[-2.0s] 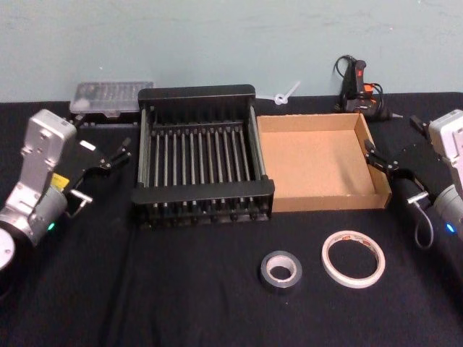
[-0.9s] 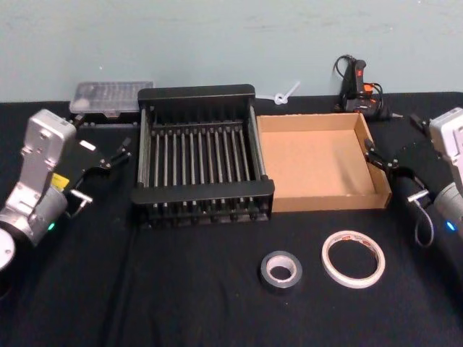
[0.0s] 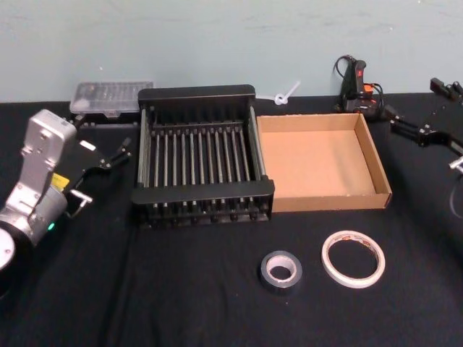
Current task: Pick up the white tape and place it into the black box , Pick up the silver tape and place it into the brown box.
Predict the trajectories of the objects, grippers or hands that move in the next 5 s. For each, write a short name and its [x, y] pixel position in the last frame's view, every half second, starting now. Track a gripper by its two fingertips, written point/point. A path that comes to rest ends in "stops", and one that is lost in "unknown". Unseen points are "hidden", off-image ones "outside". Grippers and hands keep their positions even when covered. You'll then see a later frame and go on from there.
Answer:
robot's right gripper: [386, 107]/[429, 83] [393, 128]/[432, 102] [381, 178]/[415, 153] [365, 212]/[395, 186] [357, 235]/[385, 209] [354, 243]/[381, 217] [350, 249]/[377, 223] [347, 253]/[373, 228] [345, 256]/[371, 231] stops

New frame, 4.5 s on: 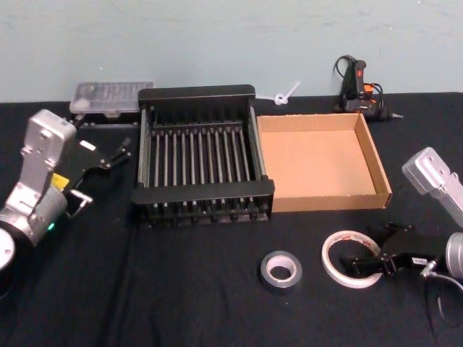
white tape roll: [353, 260] [353, 260] [353, 260] [350, 265] [349, 265] [346, 254] [328, 213] [311, 172] [287, 151] [259, 143] [236, 141]
robot's right gripper: [345, 257]/[371, 232] [345, 257]/[371, 231] [348, 253]/[367, 234] [356, 246]/[362, 241] [358, 245]/[361, 242] [359, 235]/[362, 232] [351, 178]/[355, 175] [328, 142]/[331, 139] [295, 130]/[299, 127] [270, 122]/[273, 119] [241, 120]/[244, 117]

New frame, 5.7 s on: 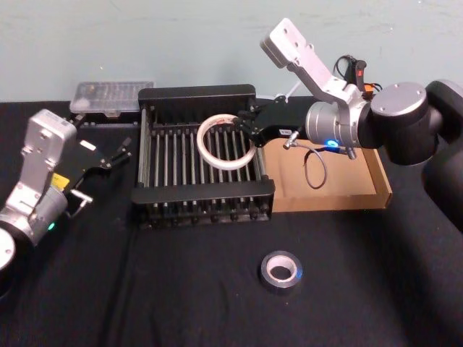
white tape roll: [226, 142] [223, 150] [220, 157] stops
robot's right gripper: [235, 120]/[239, 117] [228, 126]/[242, 111] [227, 128]/[254, 100] [255, 125]/[284, 97] [284, 160]/[311, 130] [282, 215]/[306, 182] [278, 251]/[298, 216] [279, 265]/[298, 228] [275, 273]/[293, 237] [274, 274]/[293, 238] [275, 273]/[292, 240]

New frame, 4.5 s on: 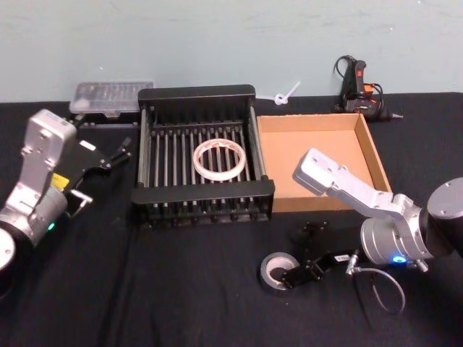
silver tape roll: [281, 274] [282, 273] [284, 272] [284, 271] [288, 253] [302, 214] [318, 175] [325, 166] [325, 167] [322, 173] [322, 173]
robot's right gripper: [274, 274]/[293, 238] [275, 273]/[292, 240] [280, 264]/[288, 247] [284, 258]/[287, 252] [285, 249]/[288, 242] [301, 194]/[305, 188] [322, 161]/[327, 157] [330, 153]/[335, 149] [330, 153]/[336, 148] [321, 158]/[341, 143] [317, 162]/[346, 140]

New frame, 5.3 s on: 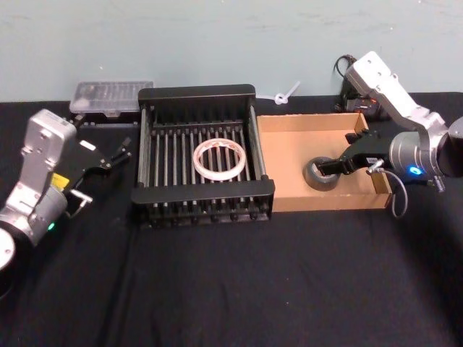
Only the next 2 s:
robot's right gripper: [317, 162]/[346, 140] [325, 130]/[360, 108] [336, 131]/[376, 107] [346, 150]/[386, 127] [346, 150]/[385, 127]

